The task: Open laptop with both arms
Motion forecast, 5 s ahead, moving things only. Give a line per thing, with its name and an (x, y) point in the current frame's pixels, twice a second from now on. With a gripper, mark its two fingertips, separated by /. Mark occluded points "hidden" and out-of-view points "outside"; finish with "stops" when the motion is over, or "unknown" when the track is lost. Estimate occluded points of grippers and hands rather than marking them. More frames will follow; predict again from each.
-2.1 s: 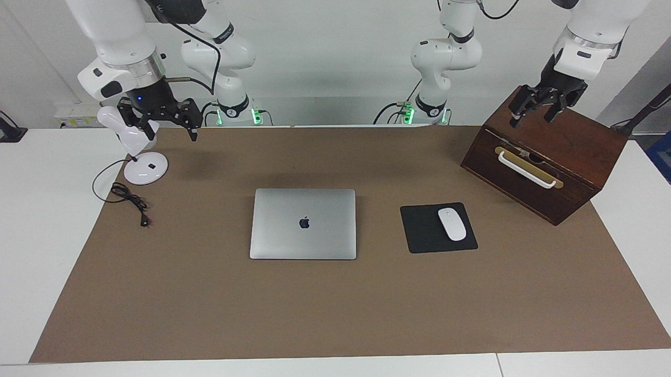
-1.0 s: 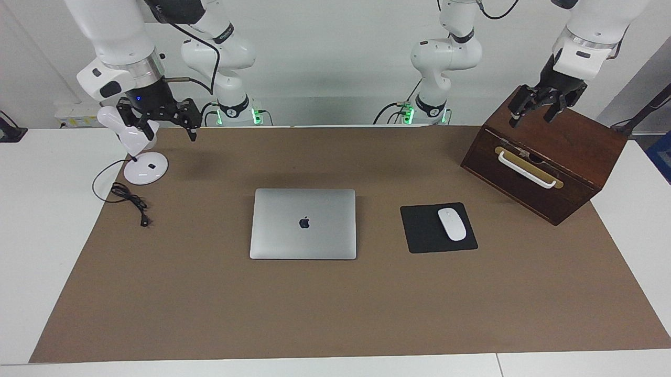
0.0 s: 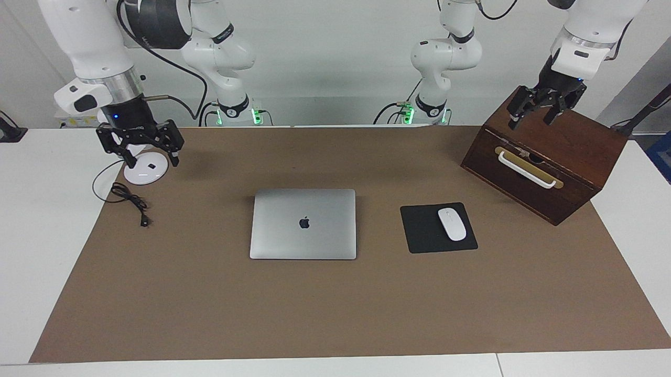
robot's left gripper: (514, 127)/(547, 122) (526, 130)/(533, 129) (529, 139)/(529, 139) (482, 160)/(482, 160) (442, 174)/(443, 174) (411, 183)/(411, 183) (384, 188)/(384, 188) (366, 182)/(366, 182) (358, 186)/(358, 186) (354, 195)/(354, 195) (357, 201)/(357, 201)
robot's right gripper: (135, 166)/(175, 165) (168, 189)/(199, 185) (208, 188)/(227, 188) (242, 168)/(254, 169) (244, 158)/(255, 158) (254, 161)/(266, 161) (262, 170)/(273, 172) (268, 178)/(280, 181) (271, 182)/(284, 186) stops

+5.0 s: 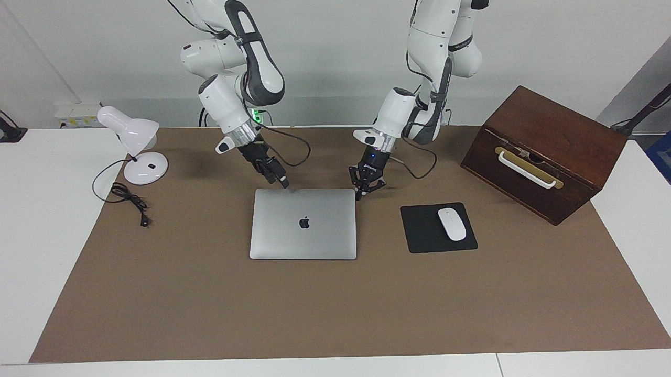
robot's right gripper: (273, 183)/(286, 187) (271, 187)/(284, 191) (272, 188)/(281, 195) (272, 189)/(280, 195) (274, 190)/(282, 198) (277, 194)/(284, 200) (281, 199)/(289, 206) (285, 203)/(292, 210) (287, 209)/(295, 216) (289, 214)/(296, 220) (294, 222)/(302, 227)

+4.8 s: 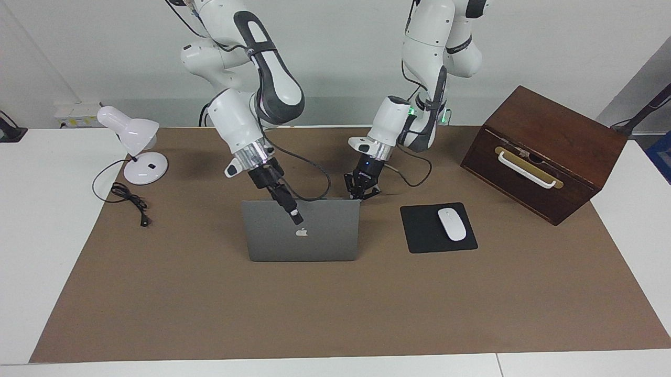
robot's left gripper: (352, 208)/(353, 208) (352, 208)/(352, 208) (352, 208)/(352, 208) (352, 208)/(352, 208) (352, 208)/(352, 208) (352, 208)/(352, 208) (351, 210)/(352, 210) (360, 210)/(360, 210) (389, 194)/(389, 194) (435, 165)/(462, 170) (489, 144)/(524, 145)
robot's right gripper: (291, 218)/(299, 223) (295, 225)/(302, 229) (293, 226)/(300, 230) (287, 232)/(293, 237) (289, 235)/(295, 240) (303, 203)/(305, 202) (300, 163)/(304, 144) (215, 192)/(240, 172) (161, 178)/(198, 164) (148, 157)/(191, 153) (153, 142)/(194, 142)

